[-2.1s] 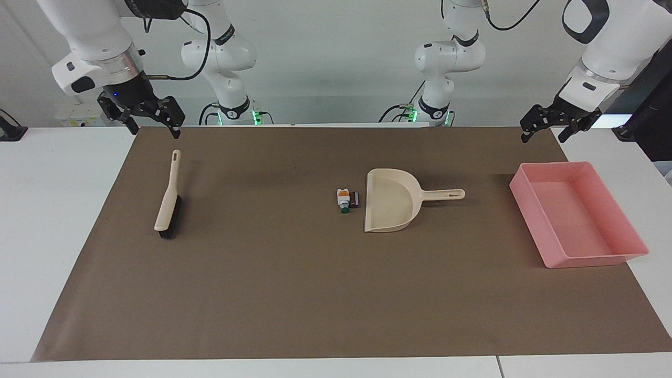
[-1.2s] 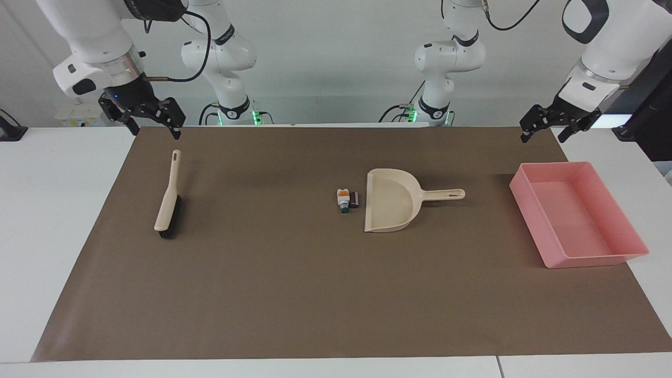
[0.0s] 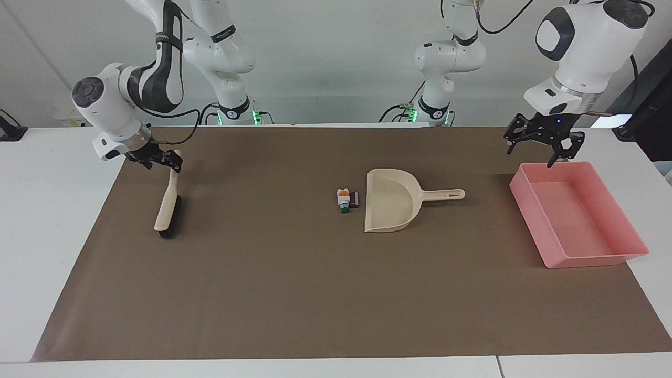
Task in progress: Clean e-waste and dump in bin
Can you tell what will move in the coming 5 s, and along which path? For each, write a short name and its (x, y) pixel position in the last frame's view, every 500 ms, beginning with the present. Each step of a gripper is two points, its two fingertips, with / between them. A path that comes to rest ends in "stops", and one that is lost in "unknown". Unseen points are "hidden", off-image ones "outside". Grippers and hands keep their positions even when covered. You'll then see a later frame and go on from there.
beige hand brush with black bristles: (169, 198) (169, 198) (169, 198) (169, 198) (172, 194) (206, 184) (256, 173) (295, 173) (316, 174) (342, 177) (373, 177)
green-capped push button switch: (343, 201) (343, 201) (343, 201) (343, 201) (343, 201) (343, 201) (343, 201) (343, 201) (346, 200) (358, 199) (385, 200)
dark cylindrical capacitor: (354, 200) (354, 200) (354, 200) (354, 200) (354, 200) (354, 200) (354, 200) (354, 200) (356, 199) (367, 199) (404, 197)
robot's left gripper: (512, 152)/(549, 164) (481, 150)/(505, 172) (456, 164)/(471, 187) (435, 182)/(446, 203) (431, 184)/(440, 202) (433, 190)/(437, 198) (437, 186)/(441, 195) (431, 183)/(434, 192) stops
robot's right gripper: (151, 167)/(178, 171) (158, 172)/(183, 174) (162, 173)/(183, 174) (168, 174)/(181, 175) (173, 171)/(181, 171) (202, 156)/(210, 156) (254, 142)/(263, 143) (289, 149)/(296, 149) (309, 152)/(316, 151) (328, 155)/(335, 155) (365, 154)/(372, 152)

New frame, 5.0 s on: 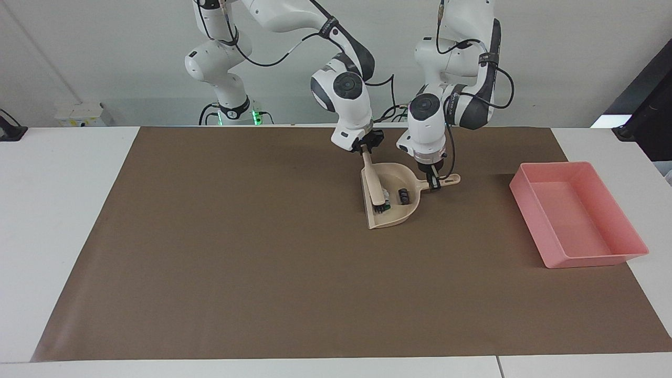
beige hand brush with black bristles: (373, 177) (379, 176) (332, 169) (239, 183) (184, 194) (173, 201) (163, 202) (165, 202) stops
beige dustpan: (396, 194) (397, 194) (402, 197) (418, 196) (444, 189) (480, 179) (529, 168) (582, 155) (622, 142) (638, 135) (642, 140)
green-capped push button switch: (384, 200) (392, 201) (394, 203) (410, 202) (435, 196) (470, 186) (520, 176) (567, 167) (600, 161) hidden hidden
dark cylindrical capacitor: (404, 196) (401, 198) (406, 202) (423, 199) (445, 192) (479, 182) (528, 170) (576, 159) (611, 152) hidden hidden
robot's left gripper: (431, 182)/(433, 190) (432, 184)/(435, 192) (438, 188)/(440, 196) (448, 187)/(451, 195) (477, 176)/(480, 184) (516, 163)/(520, 171) (568, 144)/(576, 151) (619, 121)/(630, 128) (664, 104)/outside outside outside
robot's right gripper: (363, 154)/(370, 152) (368, 152)/(375, 150) (327, 142)/(335, 141) (235, 153)/(244, 153) (177, 167)/(185, 167) (176, 175)/(184, 175) (164, 176)/(172, 175) (168, 178)/(175, 177) (169, 178)/(178, 178) (156, 182)/(184, 179) (159, 187)/(192, 185)

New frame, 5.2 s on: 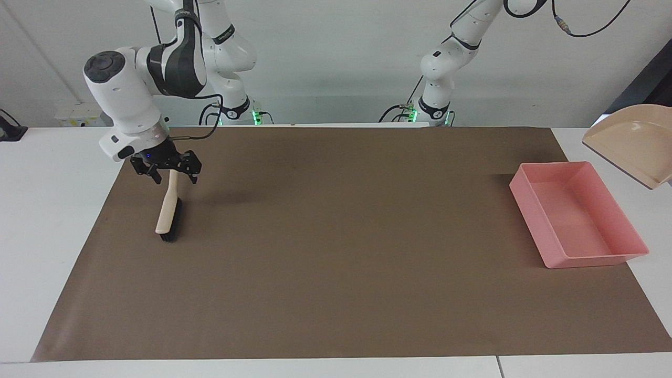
beige dustpan: (644, 143) (645, 161) (648, 178) (644, 181) (624, 180) (590, 175) (543, 177) (476, 189) (445, 202) (422, 208) (409, 206)
robot's left gripper: outside outside outside outside (669, 145)/outside (634, 146)/(642, 155) (587, 156)/(592, 164) (500, 174)/(502, 183) (476, 186)/(479, 194) (456, 195)/(459, 203) (443, 196)/(445, 204)
robot's right gripper: (161, 180)/(194, 180) (151, 155)/(186, 158) (145, 140)/(181, 145) (149, 141)/(185, 146) (148, 141)/(185, 145) (141, 144)/(177, 149) (141, 145)/(178, 150) (137, 150)/(175, 154) stops

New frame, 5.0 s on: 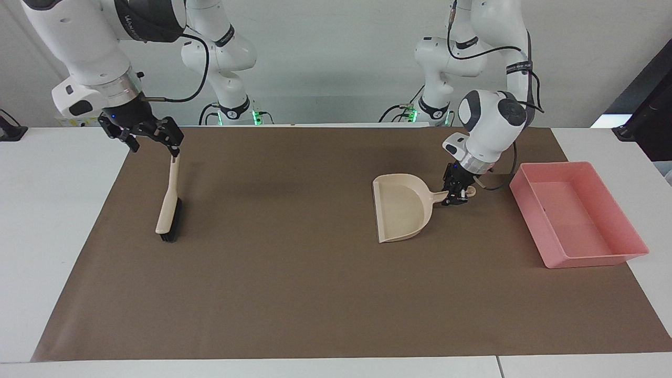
robot's left gripper: (443, 196)/(445, 204) (443, 196)/(445, 205) (457, 193)/(462, 204) (495, 182)/(508, 198) (492, 177)/(518, 194) (489, 181)/(518, 190) (498, 178)/(528, 183) (511, 157)/(545, 161) (523, 123)/(558, 127) stops

